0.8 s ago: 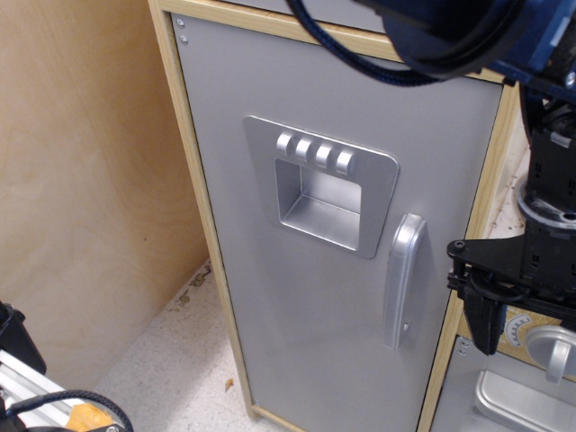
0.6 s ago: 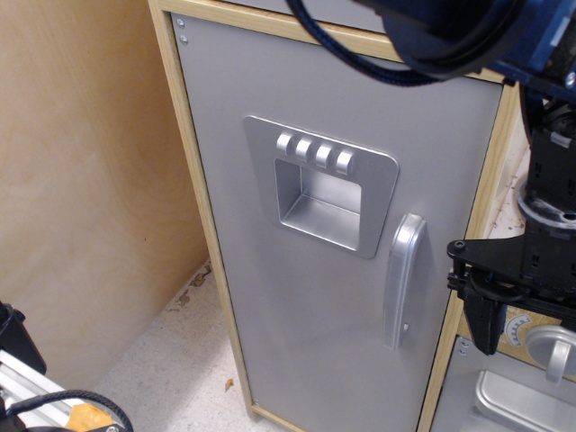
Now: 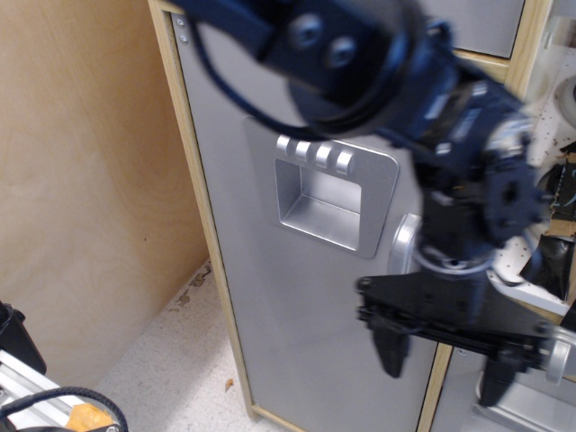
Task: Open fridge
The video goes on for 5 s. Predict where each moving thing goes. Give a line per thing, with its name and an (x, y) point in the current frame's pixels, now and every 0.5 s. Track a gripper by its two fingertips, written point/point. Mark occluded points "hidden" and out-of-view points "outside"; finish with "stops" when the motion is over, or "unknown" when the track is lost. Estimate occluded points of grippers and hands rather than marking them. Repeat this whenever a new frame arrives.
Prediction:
grey fridge door: (329, 229) (329, 229) (329, 229) (329, 229) (326, 233) (315, 245) (299, 256) (296, 258) (293, 259) (295, 258) (289, 261)
black robot gripper: (394, 376)/(486, 405) (353, 316)/(424, 344) (354, 274)/(414, 302) (372, 269)/(413, 287) (373, 277)/(404, 288) (342, 323)/(386, 338) (347, 389)/(419, 416) (439, 377)/(497, 406) (531, 365)/(574, 396) (459, 278)/(524, 311) (368, 240)/(449, 273)

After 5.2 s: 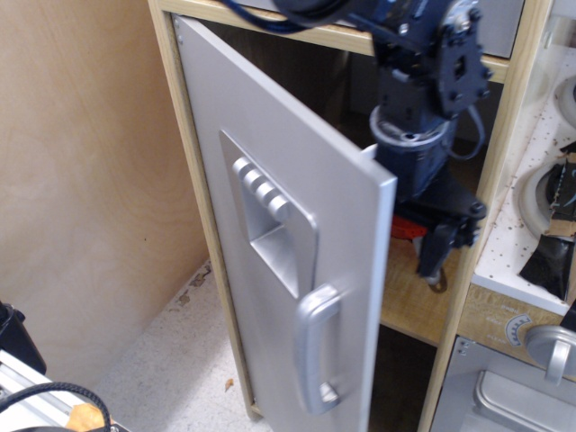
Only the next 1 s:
grey fridge door: (284, 264) (188, 284) (124, 284)
black robot gripper: (353, 247)/(427, 279) (237, 240)/(304, 265) (158, 224)/(217, 247)

